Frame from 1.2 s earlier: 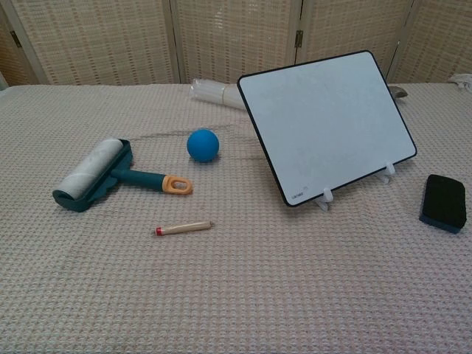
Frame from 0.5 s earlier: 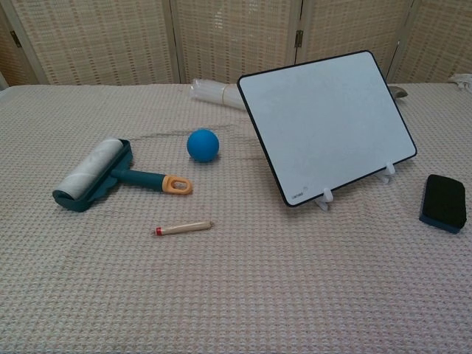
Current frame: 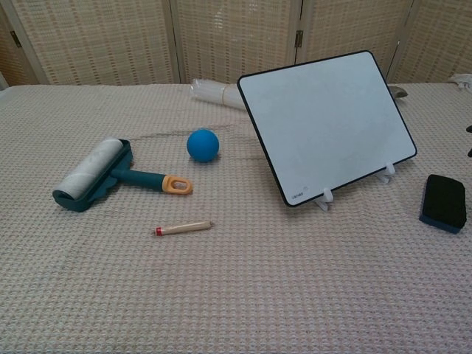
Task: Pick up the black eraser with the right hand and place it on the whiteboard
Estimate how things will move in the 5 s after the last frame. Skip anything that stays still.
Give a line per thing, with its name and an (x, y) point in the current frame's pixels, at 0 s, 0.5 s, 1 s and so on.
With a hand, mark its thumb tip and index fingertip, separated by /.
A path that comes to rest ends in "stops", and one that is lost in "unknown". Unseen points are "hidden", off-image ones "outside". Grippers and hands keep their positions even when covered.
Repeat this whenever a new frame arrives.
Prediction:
black eraser with blue base: (443, 204) (443, 204) (443, 204) (446, 204) (445, 198) (426, 158) (394, 125) (361, 122) (353, 127) stops
right robot hand: (471, 205)/(468, 155) (471, 211)/(430, 167) (471, 220)/(415, 185) (471, 224)/(420, 196) (464, 222)/(420, 194) (439, 185)/(405, 151) (401, 153)/(378, 115) (364, 148)/(347, 111) (358, 152)/(336, 106) (387, 155)/(358, 83) (429, 158)/(398, 71)

